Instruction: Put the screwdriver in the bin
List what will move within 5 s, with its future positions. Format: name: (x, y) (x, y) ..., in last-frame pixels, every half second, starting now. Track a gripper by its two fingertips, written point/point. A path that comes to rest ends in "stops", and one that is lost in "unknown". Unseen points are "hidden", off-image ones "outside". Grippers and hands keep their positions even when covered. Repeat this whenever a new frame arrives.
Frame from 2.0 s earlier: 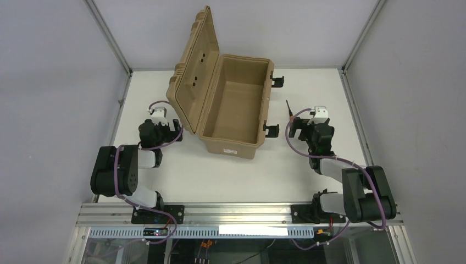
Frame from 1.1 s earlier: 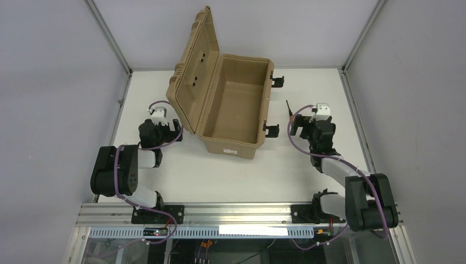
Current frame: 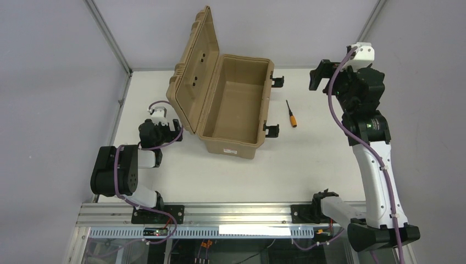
orange-handled screwdriver: (291, 114) (291, 114) (291, 114) (291, 114) (291, 114) (294, 114) (299, 104) (308, 87) (319, 65) (300, 64) (273, 69)
right gripper: (312, 90)/(342, 93) (319, 76)/(351, 80) (305, 74)/(335, 77) (293, 92)/(319, 94) (287, 111)/(308, 114) (291, 116)/(300, 117) (297, 108)/(303, 109) (305, 92)/(312, 93) (316, 73)/(322, 73) (297, 72)/(304, 73) (270, 77)/(277, 78)

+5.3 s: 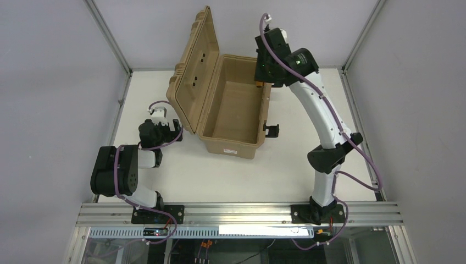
orange-handled screwdriver: (259, 71) (248, 81) (246, 98) (245, 112) (243, 118) stops
right gripper: (256, 79)/(263, 80) (245, 88)/(251, 89) (243, 105)/(249, 105) (242, 117)/(249, 118) (236, 124)/(251, 124) (228, 122)/(253, 124) (227, 107)/(253, 108) (243, 97)/(271, 98) (263, 89)/(292, 90) (283, 81)/(314, 82) (309, 78)/(339, 79)

